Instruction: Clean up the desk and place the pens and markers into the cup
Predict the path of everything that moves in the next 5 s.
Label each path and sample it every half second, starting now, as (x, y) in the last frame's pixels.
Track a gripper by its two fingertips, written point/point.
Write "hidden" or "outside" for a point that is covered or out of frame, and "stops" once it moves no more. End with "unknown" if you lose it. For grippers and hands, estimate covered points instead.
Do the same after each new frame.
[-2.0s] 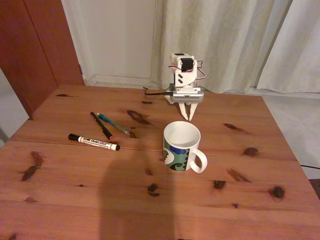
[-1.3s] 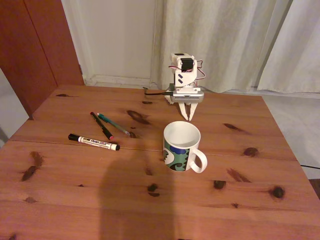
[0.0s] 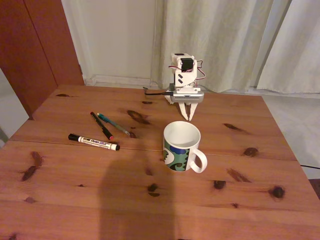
gripper: (187, 120)/(187, 120) (178, 119)/(177, 119) (173, 109)/(173, 109) (143, 112)/(143, 112) (113, 113)/(113, 113) (101, 125)/(101, 125) (109, 127)/(109, 127) (106, 135)/(106, 135) (104, 144)/(104, 142) (104, 145)/(106, 141) (103, 147)/(105, 143)

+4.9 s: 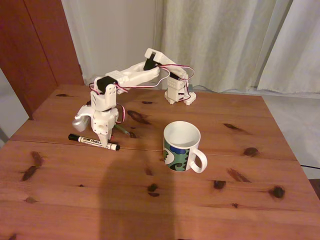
white marker with black cap: (94, 142) (94, 142) (93, 143) (102, 135) (126, 116) (151, 104) (161, 107) (169, 105) (170, 107) (165, 101) (164, 109)
gripper: (106, 147)/(107, 142) (102, 147)/(104, 143) (101, 145)/(101, 144) (112, 138)/(112, 136) (136, 120)/(136, 118) (162, 108)/(160, 107) (169, 114)/(166, 113) (183, 106)/(180, 106) (183, 116)/(180, 116) (178, 110)/(175, 111) (175, 118)/(172, 118)

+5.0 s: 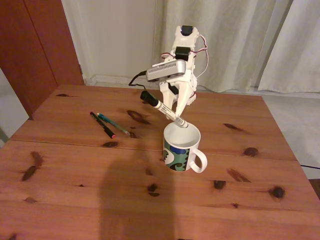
white marker with black cap: (164, 109) (166, 111) (164, 114) (164, 123) (168, 136) (174, 140) stops
gripper: (175, 118)/(172, 118) (176, 120)/(173, 120) (175, 120)/(172, 120) (170, 126)/(165, 126) (168, 123)/(162, 123) (168, 123)/(162, 123) (154, 104)/(154, 104) (146, 103)/(146, 103) (128, 98)/(128, 98) (112, 96)/(112, 96) (125, 103)/(125, 103)

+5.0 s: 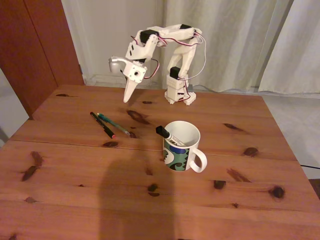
teal pen: (114, 124) (114, 124) (114, 124) (114, 124) (114, 124) (114, 124) (114, 124) (113, 125) (113, 126) (125, 125) (138, 126)
gripper: (125, 103)/(125, 103) (129, 108)/(129, 108) (125, 117)/(125, 117) (120, 126)/(120, 126) (115, 121)/(115, 121) (111, 120)/(113, 119) (111, 125)/(114, 122) (107, 126)/(110, 124) (108, 126)/(109, 126) (123, 126)/(124, 125) (135, 129)/(136, 129)

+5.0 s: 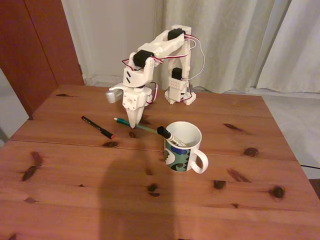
white marker with black cap: (175, 141) (178, 142) (182, 143) stops
teal pen: (138, 126) (134, 124) (131, 122) (134, 117) (143, 108) (153, 100) (158, 97) (161, 93) (160, 85) (161, 79) (163, 85)
white mug with green pattern: (184, 147) (187, 148) (190, 150) stops
gripper: (135, 129)/(136, 129) (142, 132)/(142, 131) (129, 126)/(130, 125) (123, 121)/(124, 120) (131, 108)/(132, 107) (148, 100)/(148, 100) (158, 97)/(157, 97) (160, 99)/(159, 98) (159, 87)/(157, 87) (161, 90)/(159, 90) (165, 88)/(162, 88)

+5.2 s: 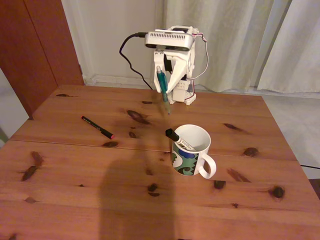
teal pen: (163, 90) (176, 96) (189, 102) (194, 109) (194, 117) (192, 125) (187, 135) (183, 145) stops
gripper: (165, 94)/(163, 94) (182, 98)/(180, 98) (192, 105)/(190, 105) (196, 110)/(193, 110) (197, 120)/(194, 120) (194, 129)/(192, 129) (184, 129)/(182, 129) (178, 129)/(167, 127) (137, 110)/(126, 108) (102, 102)/(102, 101) (87, 93)/(87, 92)

